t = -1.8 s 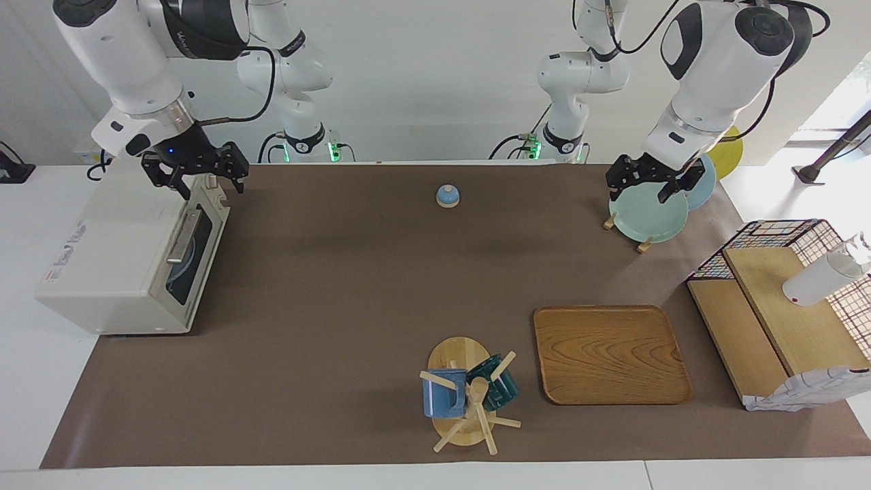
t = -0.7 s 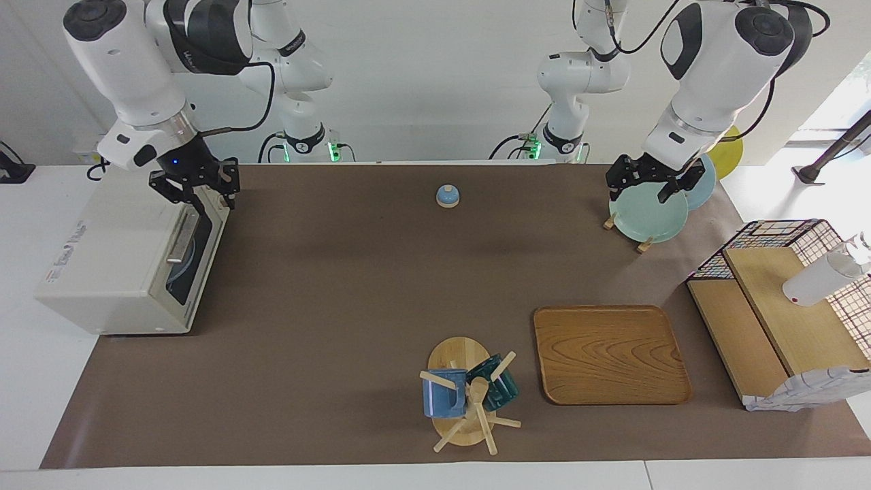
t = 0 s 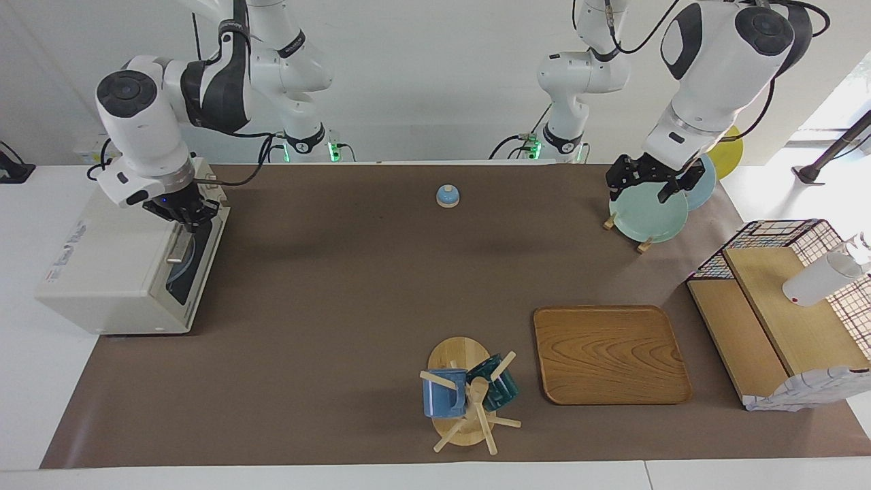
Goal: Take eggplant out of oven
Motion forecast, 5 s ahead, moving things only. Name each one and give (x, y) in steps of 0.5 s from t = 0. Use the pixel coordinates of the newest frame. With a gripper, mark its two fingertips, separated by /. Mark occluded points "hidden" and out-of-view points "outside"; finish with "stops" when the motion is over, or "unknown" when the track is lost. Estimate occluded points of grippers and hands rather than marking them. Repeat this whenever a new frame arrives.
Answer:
toaster oven door: (192, 253) (192, 253) (194, 253) (204, 255) (222, 261) (233, 270) stops
light blue plate: (161, 255) (161, 255) (161, 255) (164, 255) (176, 255) (185, 256) (190, 257) (192, 257) (193, 259) (195, 263) (255, 260)
dark purple eggplant: hidden hidden hidden hidden (173, 251) (184, 252) (189, 254) (191, 255) (191, 255) (195, 258) (249, 257)
robot's left gripper: (616, 197)/(660, 198) (616, 197)/(660, 198) (616, 197)/(660, 198) (616, 197)/(660, 198) (616, 197)/(660, 198) (616, 197)/(660, 198) (614, 197)/(659, 198) (615, 197)/(660, 198) (616, 207)/(660, 208) (601, 235)/(642, 236) (591, 244)/(630, 245)
robot's right gripper: (192, 229)/(192, 229) (184, 230)/(185, 230) (190, 235)/(190, 235) (221, 242)/(221, 242) (256, 259)/(256, 259) (273, 275)/(273, 275) (281, 281)/(282, 281) (270, 270)/(281, 270) (226, 256)/(244, 257) (226, 260)/(234, 260) (281, 255)/(282, 255)

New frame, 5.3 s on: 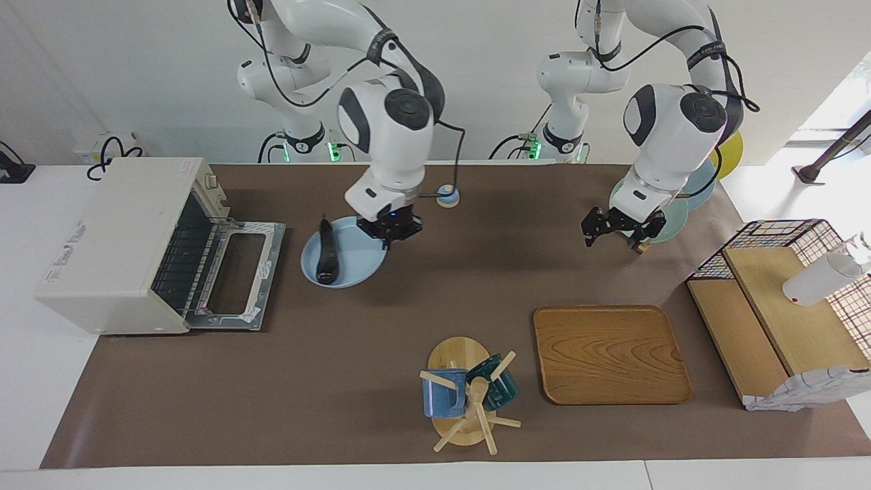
toaster oven door: (237, 275) (237, 275) (237, 275) (237, 275) (237, 275) (236, 273) (226, 266) (195, 253) stops
light blue plate: (342, 252) (448, 270) (451, 279) (452, 283) stops
dark purple eggplant: (327, 253) (432, 269) (442, 276) (457, 282) (453, 283) (451, 283) (448, 284) (455, 287) (509, 301) (600, 328) (620, 349)
robot's left gripper: (591, 245)/(630, 246) (594, 249)/(634, 250) (595, 250)/(635, 251) (584, 250)/(623, 251) (470, 247)/(508, 249) (430, 266)/(466, 271) (427, 270)/(461, 276) (442, 278)/(453, 280) (497, 289)/(509, 289) (589, 311)/(600, 310) (601, 334)/(613, 333)
robot's right gripper: (384, 248)/(385, 248) (483, 269)/(484, 270) (476, 273)/(488, 275) (365, 279)/(372, 280) (296, 269)/(297, 269) (277, 272)/(277, 272) (262, 259)/(262, 259) (196, 232)/(197, 232) (180, 217)/(189, 217) (170, 197)/(219, 195) (190, 193)/(240, 189)

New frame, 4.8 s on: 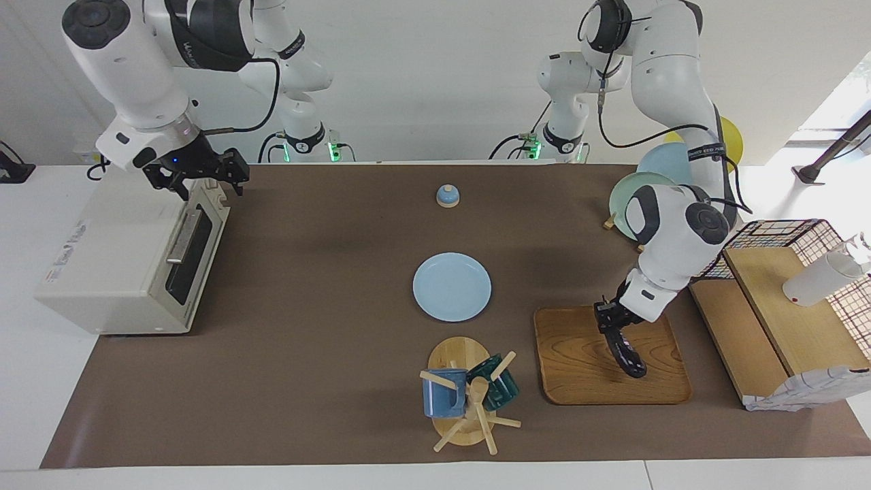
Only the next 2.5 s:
robot's left gripper: (604, 330)/(616, 330) (600, 336)/(611, 336) (594, 333)/(631, 331) (627, 254)/(669, 252) (625, 203)/(668, 200) (623, 196)/(667, 194)

